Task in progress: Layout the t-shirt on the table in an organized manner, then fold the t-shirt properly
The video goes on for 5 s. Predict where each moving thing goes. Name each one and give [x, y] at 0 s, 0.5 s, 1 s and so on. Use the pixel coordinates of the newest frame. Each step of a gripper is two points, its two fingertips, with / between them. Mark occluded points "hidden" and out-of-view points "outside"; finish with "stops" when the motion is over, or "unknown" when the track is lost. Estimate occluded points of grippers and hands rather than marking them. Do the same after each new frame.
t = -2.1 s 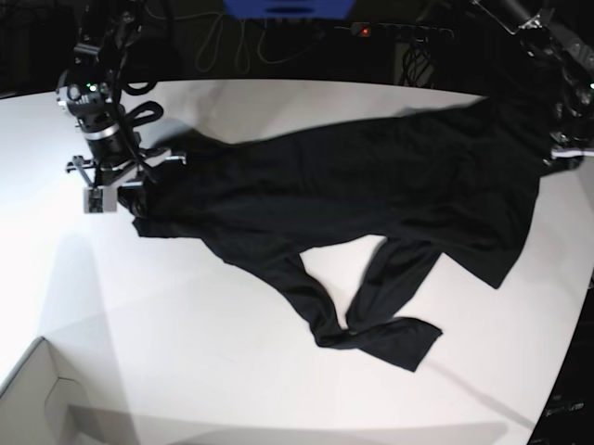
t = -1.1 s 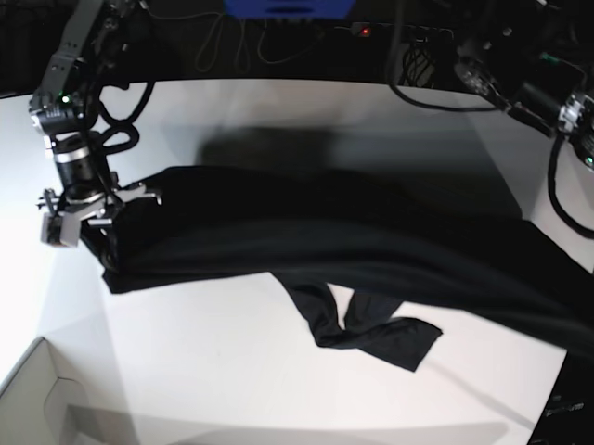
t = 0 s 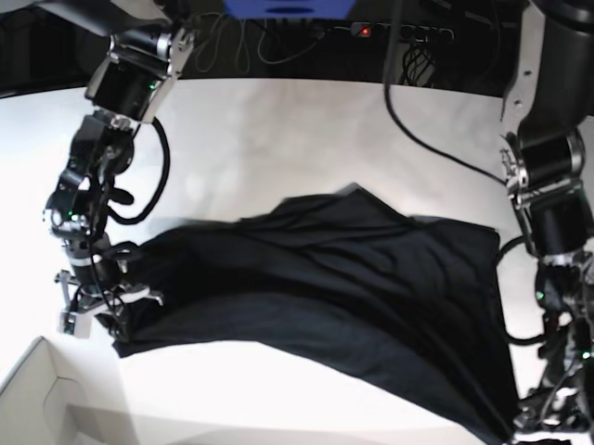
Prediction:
black long-sleeved t-shirt: [349, 293] [343, 288] [337, 283] [337, 283] [336, 283] [333, 285] [330, 287] stops
robot's left gripper: outside [476, 413]/[460, 421] [532, 306]/[517, 317] [513, 229]/[500, 240] [483, 245]/[471, 252] [517, 314]/[516, 315] [541, 335]/[540, 335] [543, 333]/[543, 333] [540, 332]/[539, 332] [529, 333]/[529, 333] [528, 330]/[528, 331]
robot's right gripper: [120, 334]/[118, 334] [122, 276]/[112, 275] [165, 249]/[140, 248] [254, 197]/[228, 203] [253, 182]/[227, 188] [290, 186]/[264, 195] [339, 174]/[316, 187] [345, 200]/[322, 211] [360, 214]/[338, 221] [386, 200]/[365, 210] [373, 202]/[372, 203]

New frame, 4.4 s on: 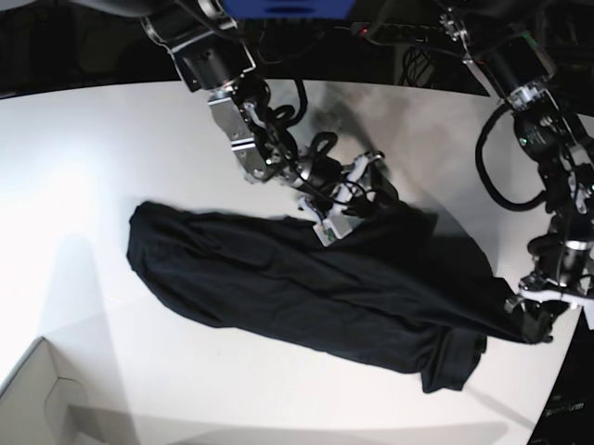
black long-sleeved t-shirt: [328, 287] [328, 287] [327, 289] [327, 276] [328, 262] [329, 252] [336, 248] stops
robot's left gripper: [530, 337]/[530, 338] [528, 331]/[528, 331] [529, 330]/[528, 330] [531, 324]/[530, 324] [523, 250]/[522, 250] [539, 202]/[539, 202] [532, 176]/[532, 176] [523, 178]/[523, 178] [520, 190]/[499, 201] [528, 178]/[509, 191] [508, 187]/[488, 198]
robot's right gripper: [386, 196]/[365, 206] [373, 202]/[372, 202] [358, 207]/[357, 208] [268, 178]/[267, 179] [130, 205]/[129, 205] [49, 205]/[49, 204] [68, 184]/[67, 184] [90, 179]/[89, 179] [90, 180]/[89, 180] [97, 183]/[96, 183] [99, 183]/[98, 183]

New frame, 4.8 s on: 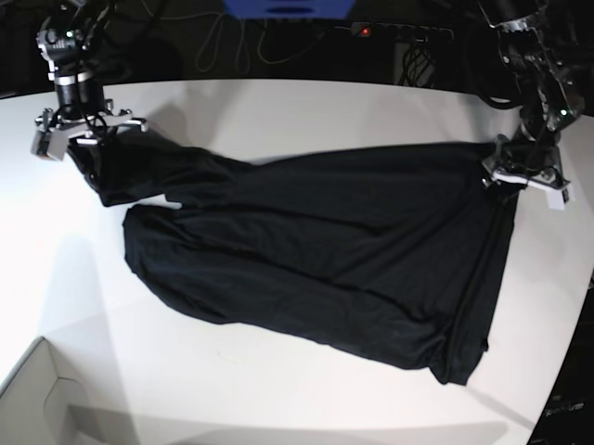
robot's left gripper: [510, 189]/[491, 200] [502, 177]/[488, 185] [507, 211]/[506, 211] [509, 242]/[508, 242] [510, 230]/[494, 241] [521, 202]/[507, 214] [509, 205]/[507, 207] [518, 212]/[518, 213] [547, 174]/[547, 174] [532, 152]/[531, 154] [518, 172]/[507, 191]
robot's right gripper: [98, 184]/[97, 183] [98, 184]/[98, 184] [102, 179]/[101, 179] [102, 185]/[101, 184] [102, 187]/[101, 187] [100, 196]/[99, 196] [100, 197]/[99, 197] [104, 196]/[103, 196] stops

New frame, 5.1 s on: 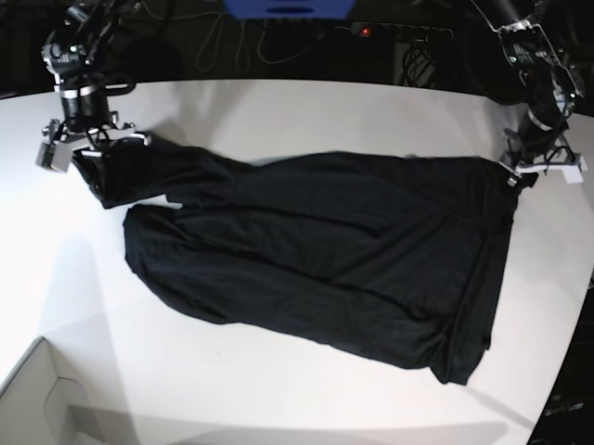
black long-sleeved t-shirt: [335, 249] [324, 262] [312, 275] [317, 277] [321, 276] stops
robot's left gripper: [518, 175]/[506, 193] [523, 185]/[522, 186] [559, 257]/[559, 258] [547, 270]/[546, 271] [539, 251]/[539, 252] [539, 249]/[538, 250] [538, 250]/[538, 251] [529, 255]/[529, 255] stops
robot's right gripper: [104, 194]/[103, 194] [94, 199]/[93, 198] [52, 257]/[51, 257] [16, 270]/[15, 269] [127, 238]/[125, 238] [184, 215]/[158, 220] [182, 216]/[157, 221] [186, 221]/[160, 230] [198, 211]/[172, 226] [190, 212]/[174, 221] [167, 216]/[166, 216]

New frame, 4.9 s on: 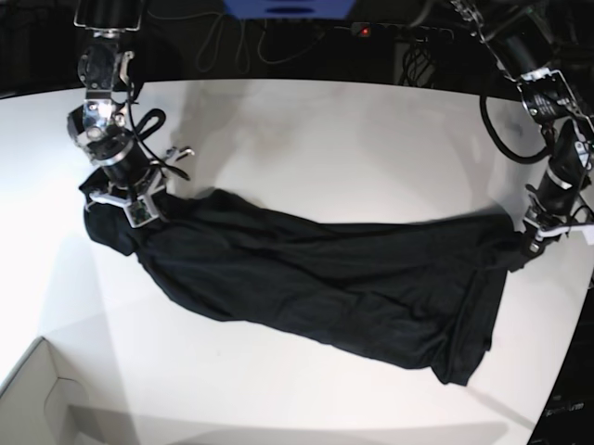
black long-sleeved t-shirt: [322, 276] [322, 276] [322, 276] [322, 276] [322, 276] [323, 273] [325, 265] [327, 258] [328, 253] [331, 252] [336, 254]
robot's left gripper: [530, 254]/[529, 255] [530, 253]/[529, 254] [529, 253]/[528, 254] [529, 254]/[528, 255] [529, 258]/[528, 259] [535, 265]/[534, 266] [533, 246]/[532, 247] [549, 231]/[549, 232] [540, 198]/[540, 199] [532, 180]/[527, 192] [541, 204]/[534, 220]
robot's right gripper: [166, 217]/[164, 218] [166, 215]/[164, 215] [178, 211]/[155, 223] [181, 211]/[158, 222] [181, 228]/[180, 229] [171, 221]/[171, 222] [169, 191]/[168, 191] [168, 156]/[167, 157] [181, 114]/[180, 114] [197, 113]/[196, 113] [252, 157]/[251, 157]

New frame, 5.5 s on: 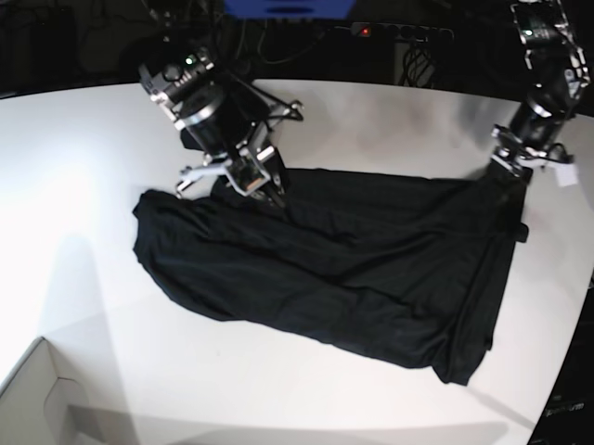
black long-sleeved t-shirt: [340, 256] [342, 254] [342, 252] [342, 251] [343, 251] [348, 250] [350, 253] stops
robot's left gripper: [495, 190]/[489, 205] [361, 163]/[344, 170] [298, 137]/[277, 133] [269, 126]/[246, 111] [282, 118]/[281, 117] [396, 176]/[394, 176] [542, 217]/[540, 217] [583, 190]/[582, 190] [564, 178]/[562, 178] [557, 163]/[555, 163] [557, 163]/[555, 163]
robot's right gripper: [277, 200]/[276, 201] [276, 219]/[275, 220] [287, 230]/[284, 232] [293, 225]/[277, 236] [278, 226]/[261, 237] [271, 229]/[254, 239] [273, 219]/[257, 230] [288, 180]/[261, 199] [290, 182]/[264, 201] [287, 206]/[261, 226] [295, 190]/[274, 212]

